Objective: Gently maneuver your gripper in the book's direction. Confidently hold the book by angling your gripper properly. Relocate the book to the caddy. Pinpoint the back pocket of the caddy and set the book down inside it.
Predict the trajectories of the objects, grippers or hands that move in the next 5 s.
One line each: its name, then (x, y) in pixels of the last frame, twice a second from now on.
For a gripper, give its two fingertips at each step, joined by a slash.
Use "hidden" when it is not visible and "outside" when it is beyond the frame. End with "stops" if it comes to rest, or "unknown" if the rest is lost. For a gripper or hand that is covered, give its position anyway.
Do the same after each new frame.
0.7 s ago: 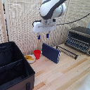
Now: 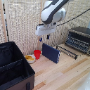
dark blue book: (51, 53) (51, 53) (51, 53) (51, 53) (51, 53) (51, 53) (51, 50) (50, 46) (49, 38) (51, 27) (52, 19)
gripper: (48, 39)/(42, 40) (51, 41)/(45, 42) (53, 44)/(47, 46) (54, 49)/(48, 50) (52, 51)/(50, 52) (51, 51)/(49, 52) (52, 49)/(50, 49) (51, 44)/(48, 44) (49, 36)/(47, 37) (51, 26)/(48, 27) (52, 18)/(48, 18)

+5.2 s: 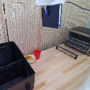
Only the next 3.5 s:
dark blue book: (52, 16) (48, 15) (44, 19) (37, 23) (28, 25) (19, 27) (11, 31) (5, 34)
gripper: (51, 15)/(47, 16) (48, 15)/(44, 15) (45, 19)/(41, 19) (40, 21)/(36, 21) (31, 22)/(28, 21) (22, 25)/(19, 24) (15, 25)/(13, 23) (5, 29)/(3, 28)

